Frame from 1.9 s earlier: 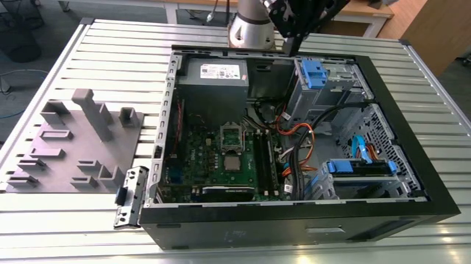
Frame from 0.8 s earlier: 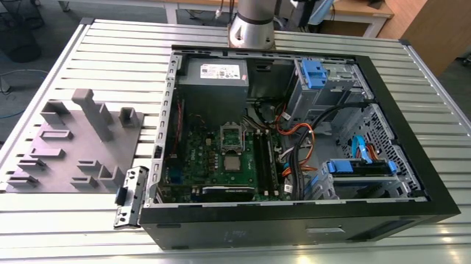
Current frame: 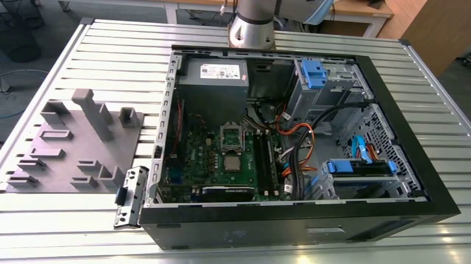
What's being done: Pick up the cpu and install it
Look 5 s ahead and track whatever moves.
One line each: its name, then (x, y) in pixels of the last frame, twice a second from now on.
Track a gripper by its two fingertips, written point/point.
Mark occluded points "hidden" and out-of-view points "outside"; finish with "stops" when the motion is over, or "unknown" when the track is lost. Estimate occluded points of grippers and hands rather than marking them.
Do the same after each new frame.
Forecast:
gripper: outside outside outside outside outside outside outside outside (303, 0)/(303, 0) (301, 8)/(301, 8) (299, 15)/(299, 15)

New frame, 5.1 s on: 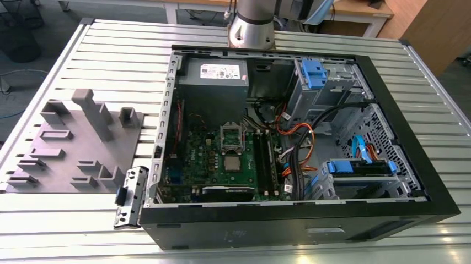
gripper: (299, 16)/(298, 16) (297, 21)/(297, 21) (296, 24)/(296, 24) (293, 29)/(293, 29) (290, 35)/(290, 35) (288, 41)/(288, 41) (287, 47)/(286, 47) (285, 52)/(285, 52) (284, 57)/(283, 57) (282, 63)/(282, 63) (281, 68)/(281, 68)

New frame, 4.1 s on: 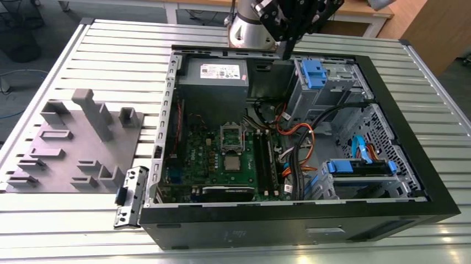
gripper: (283, 58)/(283, 58) (282, 64)/(282, 64) (281, 69)/(281, 69) (280, 74)/(280, 74) (279, 78)/(279, 79) (278, 83)/(278, 83) (277, 87)/(277, 87) (276, 91)/(276, 91) (275, 94)/(274, 94) (274, 98)/(273, 99) (272, 103)/(272, 103)

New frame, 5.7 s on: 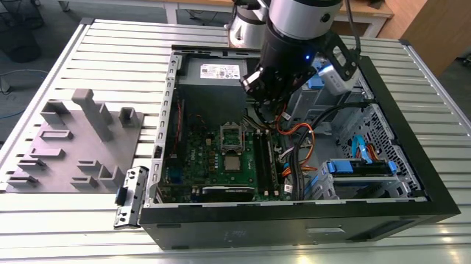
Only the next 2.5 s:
gripper: (271, 111)/(270, 111) (270, 116)/(270, 116) (269, 120)/(269, 120) (268, 123)/(268, 123) (268, 126)/(267, 126) (267, 129)/(267, 129)

